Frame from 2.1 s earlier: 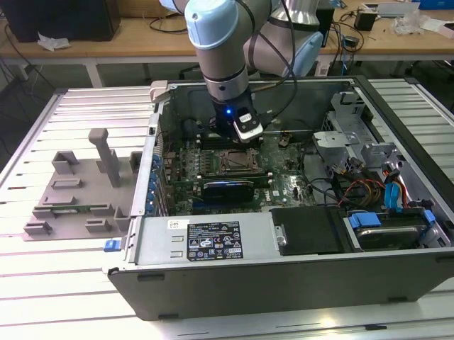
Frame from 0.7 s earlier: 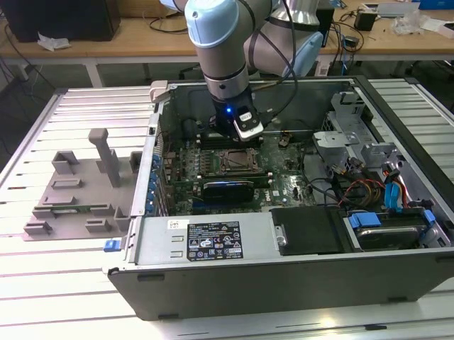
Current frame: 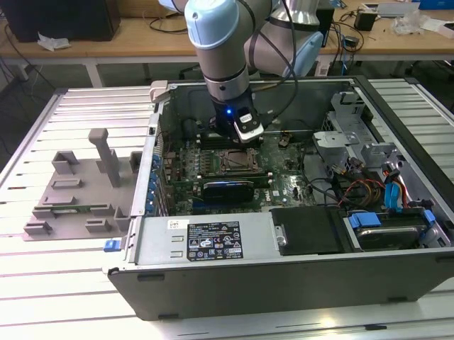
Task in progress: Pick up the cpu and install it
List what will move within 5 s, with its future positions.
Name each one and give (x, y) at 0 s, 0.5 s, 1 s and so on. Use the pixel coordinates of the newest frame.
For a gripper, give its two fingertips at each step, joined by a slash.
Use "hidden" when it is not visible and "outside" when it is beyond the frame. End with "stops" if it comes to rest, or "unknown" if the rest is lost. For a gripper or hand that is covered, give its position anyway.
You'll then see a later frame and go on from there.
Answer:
gripper: (244, 148)/(244, 148) (244, 148)/(244, 148) (244, 148)/(244, 148) (245, 148)/(244, 148) (245, 148)/(244, 148) (245, 147)/(244, 147) (245, 145)/(245, 145) (245, 151)/(245, 151) (245, 156)/(244, 156) (244, 157)/(244, 157) (239, 158)/(238, 158)

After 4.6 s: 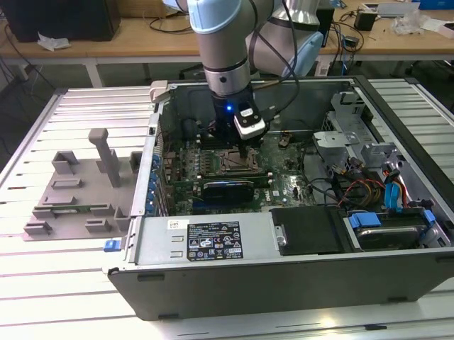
gripper: (244, 157)/(244, 157) (237, 158)/(237, 158) (235, 158)/(234, 158) (235, 158)/(235, 158) (236, 158)/(236, 158) (237, 158)/(237, 158) (237, 158)/(237, 158) (237, 155)/(237, 155) (237, 153)/(237, 153) stops

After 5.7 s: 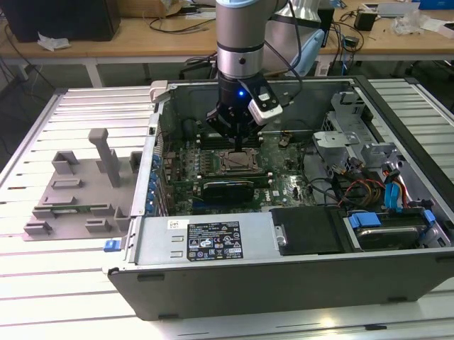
gripper: (238, 151)/(238, 151) (238, 151)/(238, 151) (238, 151)/(238, 151) (239, 153)/(238, 153) (239, 154)/(239, 154) (239, 156)/(239, 156) (239, 159)/(239, 159) (240, 162)/(240, 162) (238, 162)/(238, 162) (234, 163)/(234, 163) (232, 163)/(232, 163)

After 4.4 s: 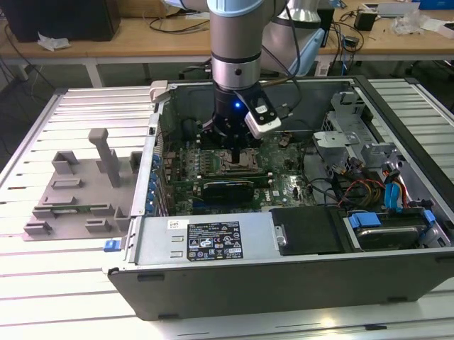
gripper: (235, 162)/(235, 162) (232, 163)/(232, 163) (233, 164)/(233, 164) (234, 166)/(234, 166) (234, 167)/(234, 167) (234, 168)/(234, 168) (233, 169)/(233, 169) (233, 170)/(233, 170) (232, 171)/(232, 171) stops

